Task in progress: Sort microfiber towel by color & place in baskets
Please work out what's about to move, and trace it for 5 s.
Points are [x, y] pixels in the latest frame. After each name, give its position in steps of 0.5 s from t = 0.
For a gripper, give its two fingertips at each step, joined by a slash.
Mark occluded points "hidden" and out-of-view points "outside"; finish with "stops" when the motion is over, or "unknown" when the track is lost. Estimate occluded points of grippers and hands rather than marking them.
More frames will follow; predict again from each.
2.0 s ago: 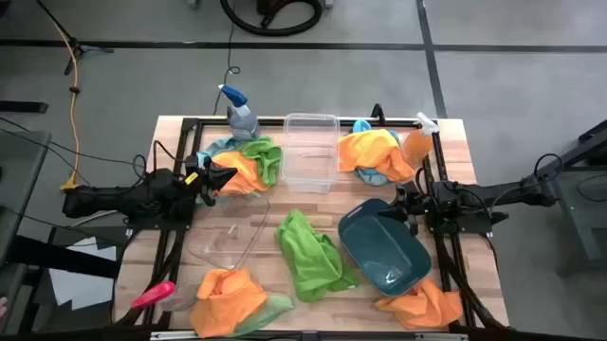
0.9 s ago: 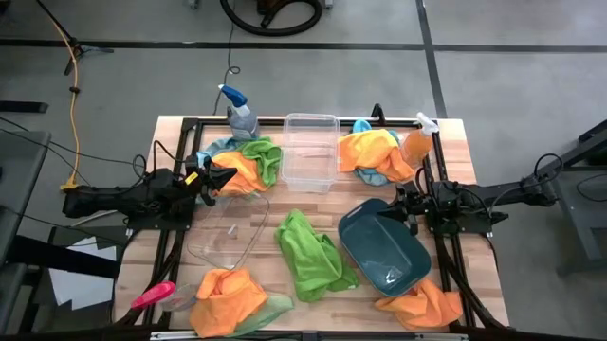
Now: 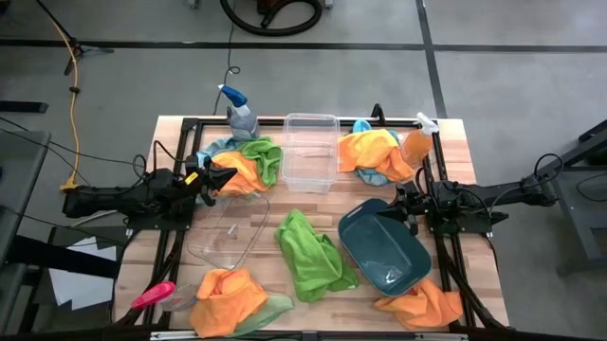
robot's right gripper: [377, 213]/[377, 213] [377, 213]/[377, 213] [377, 213]/[377, 213] [377, 213]/[377, 213] [386, 168]/[386, 168] [394, 151]/[394, 151] [373, 158]/[379, 151] [381, 154]/[392, 155] [383, 152]/[392, 157] [381, 146]/[388, 149] [380, 142]/[380, 142]

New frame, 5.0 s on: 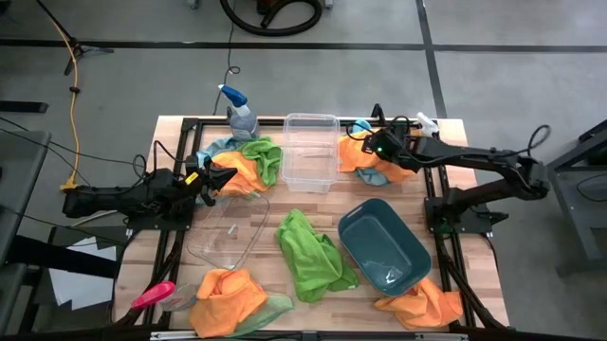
orange microfiber towel: [374, 154] [365, 129] [358, 139] [345, 126] [312, 129] [307, 135] [308, 150] [311, 157] [312, 162] stops
robot's right gripper: [380, 144]/[380, 144] [374, 113]/[375, 113] [376, 114]/[376, 114] [357, 107]/[357, 107] [323, 104]/[323, 104] [302, 120]/[302, 120] [330, 132]/[330, 132] [308, 148]/[308, 148] [309, 160]/[309, 160] [307, 160]/[311, 153] [312, 151]/[315, 141]

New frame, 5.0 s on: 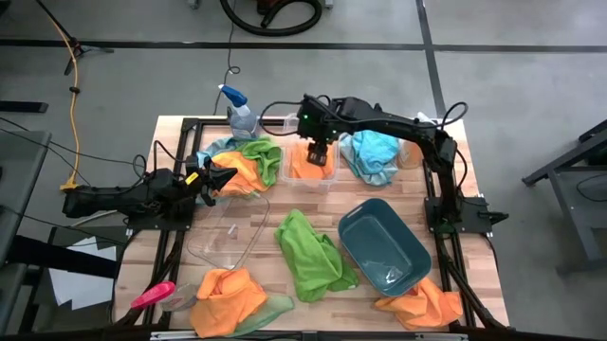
robot's left gripper: [238, 171]/[238, 171] [238, 171]/[238, 171] [238, 171]/[238, 171] [238, 171]/[238, 171] [238, 171]/[238, 171] [235, 169]/[235, 169] [243, 152]/[246, 159] [210, 157]/[221, 164] [214, 151]/[223, 159] [217, 159]/[225, 166] [222, 164]/[222, 164]
robot's right gripper: [312, 151]/[315, 141] [320, 159]/[320, 159] [307, 146]/[307, 146] [324, 147]/[324, 147] [359, 175]/[359, 175] [352, 189]/[352, 189] [353, 189]/[353, 189] [362, 191]/[362, 191] stops

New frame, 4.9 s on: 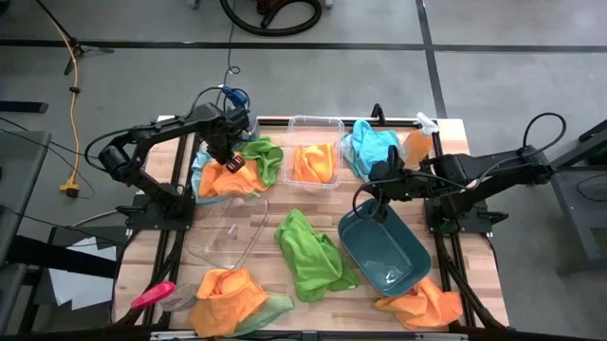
orange microfiber towel: [231, 176] [234, 158] [265, 111] [305, 126] [319, 140] [314, 148] [313, 154] stops
robot's left gripper: [221, 164]/[222, 165] [222, 144]/[222, 144] [246, 98]/[246, 98] [302, 95]/[302, 95] [319, 132]/[319, 132] [279, 121]/[279, 121] [320, 139]/[320, 139] [322, 156]/[322, 156] [317, 165]/[318, 166] [313, 154]/[317, 162] [304, 139]/[308, 150]
robot's right gripper: [362, 188]/[362, 188] [360, 183]/[360, 183] [353, 169]/[353, 169] [353, 164]/[353, 164] [353, 162]/[353, 162] [355, 158]/[355, 158] [356, 156]/[356, 156] [354, 159]/[354, 159] [350, 162]/[350, 162] stops

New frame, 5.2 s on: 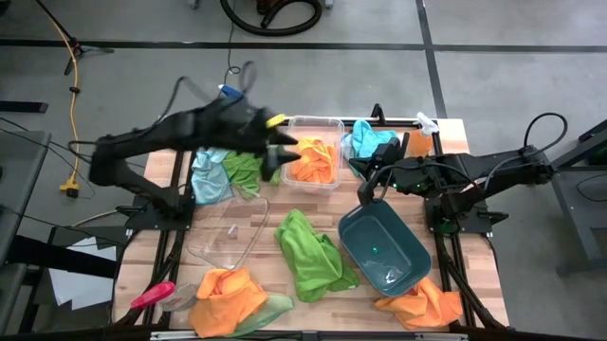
orange microfiber towel: [225, 301] [225, 301] [225, 301] [225, 301] [224, 303] [242, 290] [274, 239] [307, 189] [311, 171] [308, 162] [316, 129]
robot's left gripper: [296, 144]/[299, 157] [282, 198]/[283, 214] [233, 273]/[226, 287] [239, 281]/[232, 294] [236, 285]/[232, 292] [234, 273]/[234, 273] [250, 244]/[250, 244] [295, 177]/[295, 177] [285, 171]/[285, 171] [290, 165]/[290, 165] [313, 111]/[313, 111]
robot's right gripper: [349, 161]/[349, 161] [349, 161]/[349, 161] [350, 162]/[350, 162] [351, 163]/[351, 163] [352, 163]/[352, 163] [353, 160]/[353, 160] [351, 156]/[351, 156] [335, 173]/[335, 173] [343, 177]/[343, 177] stops

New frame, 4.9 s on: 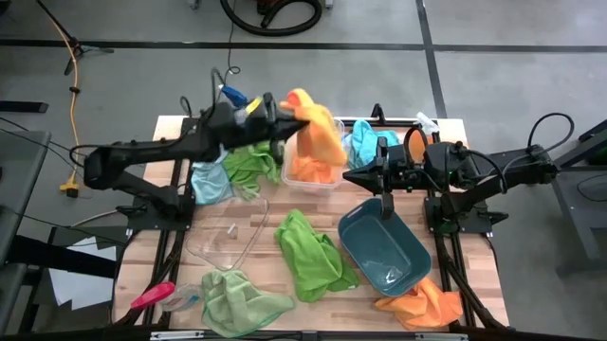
orange microfiber towel: [316, 129] [317, 130] [318, 139] [316, 153] stops
robot's left gripper: [309, 119]/[309, 119] [319, 114]/[319, 114] [314, 132]/[314, 132] [312, 163]/[312, 163] [312, 166]/[313, 170] [308, 135]/[311, 147] [281, 120]/[284, 134] [284, 172]/[284, 187] [278, 161]/[280, 176] stops
robot's right gripper: [343, 176]/[343, 176] [343, 176]/[343, 176] [343, 176]/[343, 176] [343, 176]/[343, 176] [343, 178]/[343, 177] [343, 177]/[343, 177] [342, 170]/[342, 170] [342, 168]/[342, 168] [342, 168]/[342, 168] [351, 225]/[351, 225] [408, 302]/[410, 299]

